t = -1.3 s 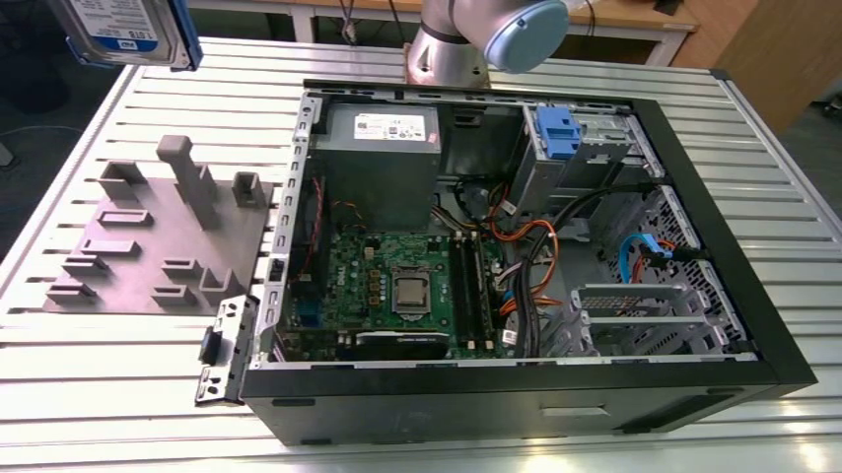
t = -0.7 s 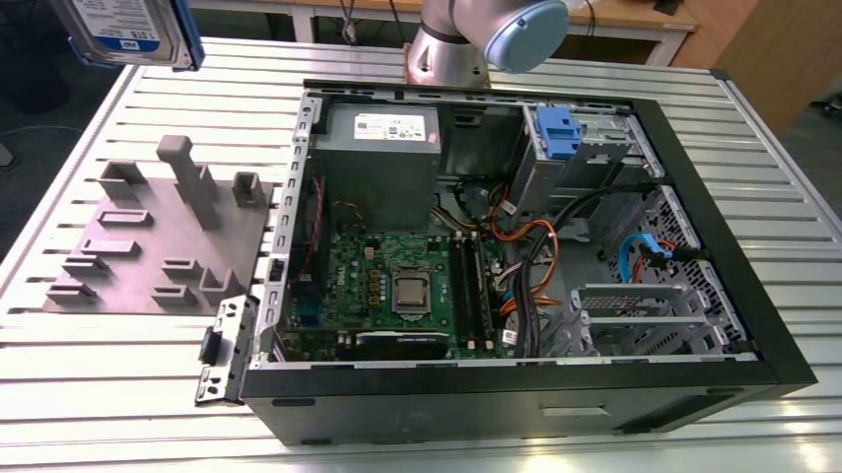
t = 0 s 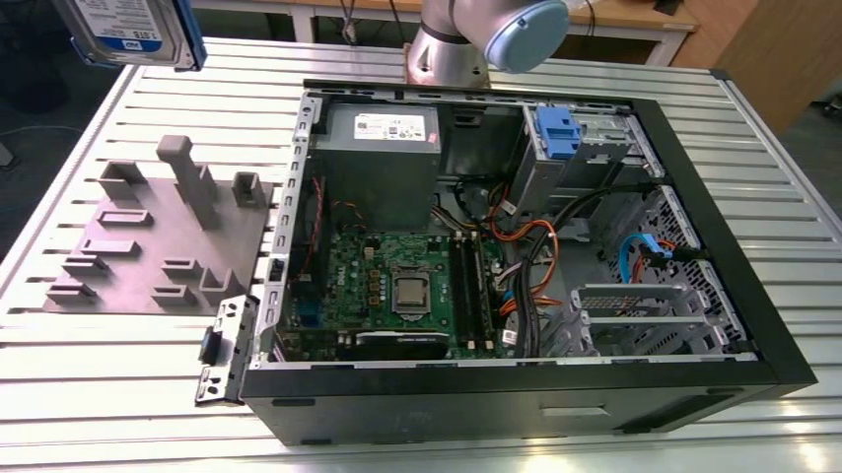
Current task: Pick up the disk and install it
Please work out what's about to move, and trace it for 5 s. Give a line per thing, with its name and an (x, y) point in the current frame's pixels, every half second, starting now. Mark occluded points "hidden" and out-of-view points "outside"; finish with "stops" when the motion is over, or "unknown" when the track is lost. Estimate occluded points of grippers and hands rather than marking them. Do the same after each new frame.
hard disk in blue caddy: (129, 26) (131, 26) (133, 26) (135, 26) (139, 27) (145, 28) (146, 28) (147, 28) (149, 28) stops

